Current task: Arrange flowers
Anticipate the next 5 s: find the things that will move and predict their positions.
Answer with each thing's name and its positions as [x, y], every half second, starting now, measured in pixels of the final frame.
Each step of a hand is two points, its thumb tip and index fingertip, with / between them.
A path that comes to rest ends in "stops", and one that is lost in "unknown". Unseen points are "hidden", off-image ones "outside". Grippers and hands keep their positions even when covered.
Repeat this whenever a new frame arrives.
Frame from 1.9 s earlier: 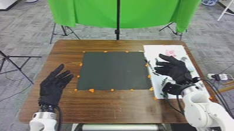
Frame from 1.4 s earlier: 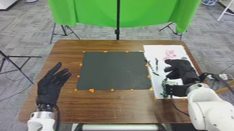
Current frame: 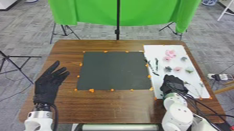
leafy green sprig: hidden [166, 89] [130, 81] hidden hidden [91, 79] stops
left hand: [58, 62]/[65, 68] [56, 63]/[63, 70] [51, 63]/[58, 70] [58, 53]/[64, 60] [59, 50]/[66, 57] [61, 47]/[68, 55] [59, 50]/[65, 58] [56, 52]/[63, 60] [54, 54]/[61, 61] [50, 56]/[57, 63] [48, 58]/[56, 65]
right hand: [161, 88]/[165, 89] [164, 86]/[167, 87] [128, 74]/[131, 74] [90, 71]/[93, 72] [89, 73]/[93, 73] [89, 75]/[93, 74] [86, 78]/[94, 74] [88, 82]/[96, 77] [98, 77]/[106, 74] [113, 65]/[122, 65] [134, 66]/[142, 68]

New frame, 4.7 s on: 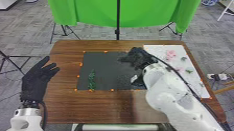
thin branching sprig with seed heads: [192, 88] [192, 89] [192, 89] [193, 90] [174, 78] [123, 75] [103, 83] [109, 80] stops
left hand: [48, 57]/[56, 64] [48, 58]/[56, 65] [49, 58]/[57, 65] [49, 59]/[57, 65] [47, 59]/[54, 66] [45, 60]/[53, 67] [45, 59]/[53, 66] [51, 57]/[58, 64] [51, 58]/[58, 65] [52, 59]/[59, 66] [52, 60]/[59, 67]
right hand: [118, 60]/[128, 62] [144, 70]/[151, 71] [170, 80]/[175, 81] [195, 90]/[199, 91] [178, 78]/[182, 78] [126, 72]/[129, 72] [106, 80]/[109, 80] [107, 80]/[112, 80] [122, 75]/[127, 75] [136, 70]/[142, 71] [150, 65]/[156, 66]

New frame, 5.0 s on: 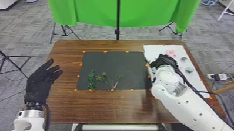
right hand: [150, 65]/[156, 66] [151, 67]/[156, 67] [151, 69]/[155, 69] [151, 70]/[155, 70] [151, 72]/[155, 71] [153, 69]/[158, 69] [156, 65]/[160, 67] [159, 60]/[163, 64] [149, 62]/[155, 63] [145, 65]/[149, 65] [150, 65]/[154, 66]

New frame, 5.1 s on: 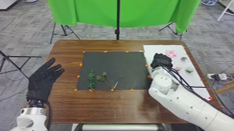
dark forked sprig: hidden [158, 65] [132, 76] [125, 80] [126, 80] [126, 80] [126, 80] [126, 80] [126, 80] hidden [126, 80]
left hand: [54, 59]/[61, 66] [51, 61]/[58, 67] [51, 61]/[58, 67] [50, 61]/[57, 68] [51, 61]/[58, 68] [51, 62]/[58, 69] [50, 62]/[57, 68] [50, 61]/[57, 68] [49, 61]/[56, 68] [46, 57]/[54, 63] [49, 37]/[57, 45]
right hand: [151, 65]/[155, 66] [154, 57]/[157, 60] [130, 70]/[133, 72] [124, 78]/[127, 78] [122, 79]/[127, 78] [128, 73]/[135, 72] [140, 71]/[146, 70] [153, 70]/[158, 70] [162, 68]/[166, 68] [102, 67]/[105, 66] [78, 74]/[78, 70]

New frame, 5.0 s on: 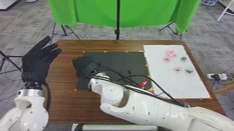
small pink flower: [177, 69] [177, 69] [177, 69] [177, 69] hidden hidden hidden hidden hidden [95, 67] [95, 66]
left hand: [49, 37]/[57, 45] [48, 39]/[56, 47] [47, 41]/[55, 49] [47, 57]/[54, 64] [48, 58]/[55, 65] [48, 59]/[56, 65] [49, 57]/[56, 64] [51, 52]/[58, 59] [53, 46]/[60, 53] [54, 44]/[62, 52] [54, 47]/[61, 54]
right hand: [78, 74]/[78, 70] [79, 75]/[81, 69] [81, 75]/[83, 69] [111, 64]/[115, 58] [171, 63]/[177, 63] [175, 68]/[180, 68] [165, 67]/[169, 67] [129, 64]/[132, 63] [93, 61]/[95, 58] [91, 62]/[95, 59] [90, 62]/[95, 57]

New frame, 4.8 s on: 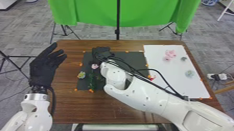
pale blue flower: [189, 74] [189, 74] hidden [189, 74] [189, 74] [163, 72] [130, 70] [104, 68] [100, 70] [96, 72] [96, 72]
left hand: [56, 44]/[63, 51] [50, 51]/[58, 58] [49, 58]/[56, 65] [50, 61]/[57, 67] [50, 61]/[58, 67] [51, 61]/[58, 67] [51, 61]/[59, 67] stops
right hand: [90, 63]/[95, 58] [89, 60]/[94, 54] [163, 57]/[170, 57] [185, 67]/[193, 67] [188, 74]/[193, 73] [163, 72]/[166, 71] [131, 70]/[133, 67] [105, 68]/[106, 64] [103, 67]/[105, 63] [101, 67]/[103, 62] [141, 56]/[146, 53]

